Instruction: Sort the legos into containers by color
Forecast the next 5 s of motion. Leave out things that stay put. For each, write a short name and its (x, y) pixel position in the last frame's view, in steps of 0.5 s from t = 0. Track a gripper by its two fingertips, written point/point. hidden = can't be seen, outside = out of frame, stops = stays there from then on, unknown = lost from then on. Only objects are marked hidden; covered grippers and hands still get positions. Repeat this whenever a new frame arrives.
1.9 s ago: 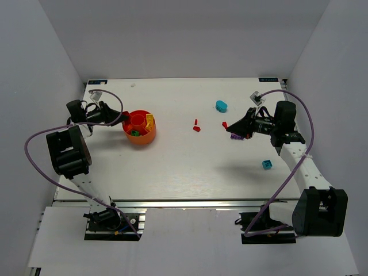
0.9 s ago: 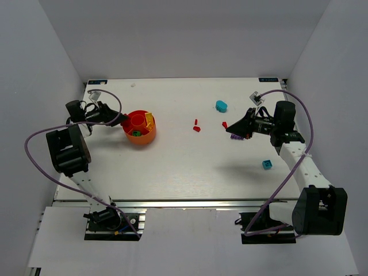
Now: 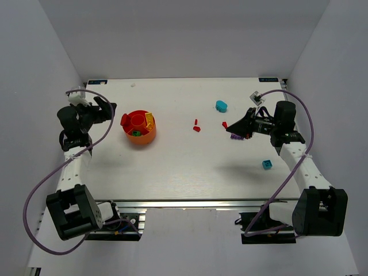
robot's left gripper: (99, 106)/(114, 104) (102, 112)/(117, 108) (121, 118)/(135, 116) (113, 107)/(128, 105) (113, 115)/(129, 113) (116, 117)/(129, 114) (118, 122)/(131, 118) (120, 121)/(131, 118) (119, 121)/(131, 118) (118, 121)/(130, 117) (120, 118)/(130, 115)

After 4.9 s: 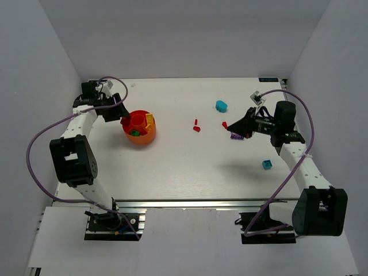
robot's left gripper: (120, 118)/(129, 115) (119, 118)/(130, 115) (121, 120)/(130, 117) (122, 119)/(129, 117) (122, 114)/(129, 111) (124, 116)/(130, 113) (123, 117)/(129, 114) (124, 118)/(130, 114) (123, 119)/(130, 114) (120, 119)/(128, 114) (114, 114)/(123, 109)

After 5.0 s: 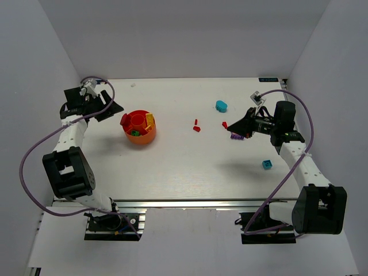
large red lego brick: (125, 120) (125, 120) (125, 120) (125, 120) (125, 119) (128, 110) (132, 111) (129, 111) (127, 115) (127, 118) (125, 120)
robot's left gripper: (113, 114)/(123, 109) (115, 118)/(124, 112) (120, 121)/(130, 116) (121, 121)/(129, 116) (122, 118)/(128, 115) (123, 108)/(128, 106) (128, 108)/(132, 107) (123, 109)/(126, 107) (123, 114)/(126, 112) (125, 118)/(127, 115) (123, 119)/(129, 113)

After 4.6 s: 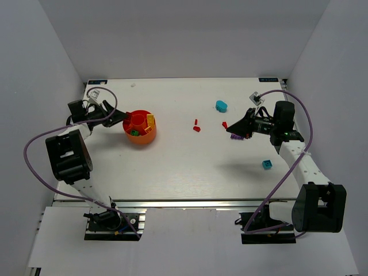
small red lego piece: (197, 129) (197, 129) (197, 129) (197, 129) (197, 129) (197, 129) (197, 129) (194, 127) (188, 122) hidden hidden
robot's left gripper: (124, 118)/(128, 115) (123, 119)/(129, 113) (118, 112)/(126, 106) (105, 106)/(118, 102) (113, 134)/(126, 129) (104, 137)/(120, 133) (104, 138)/(120, 134) (104, 138)/(120, 134) (103, 139)/(120, 134) (113, 139)/(126, 133) (127, 138)/(133, 131)
robot's right gripper: (227, 128)/(227, 128) (227, 128)/(227, 128) (226, 129)/(226, 129) (222, 135)/(225, 130) (204, 130)/(209, 121) (199, 128)/(205, 121) (196, 132)/(201, 126) (197, 130)/(198, 129) (183, 117)/(184, 115) (146, 111)/(145, 108) (147, 127)/(147, 124)

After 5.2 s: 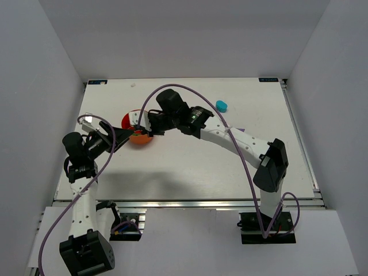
small red lego piece: hidden (134, 139) hidden hidden (128, 129) (119, 121) (124, 116) hidden hidden hidden hidden
robot's left gripper: (129, 137)/(133, 131) (132, 137)/(134, 133) (134, 139)/(135, 136) (134, 138)/(135, 137) (126, 129)/(127, 128) (112, 117)/(113, 115) (124, 116)/(125, 115) (122, 116)/(124, 115) (123, 119)/(127, 116) (122, 105)/(122, 105) (174, 110)/(178, 110)
robot's right gripper: (140, 133)/(140, 130) (136, 141)/(136, 138) (134, 140)/(134, 137) (134, 140)/(134, 137) (158, 143)/(158, 134) (201, 130)/(201, 130) (214, 131)/(214, 131) (219, 129)/(219, 129) (220, 129)/(222, 127) (224, 127)/(226, 124) (227, 126)/(237, 120)

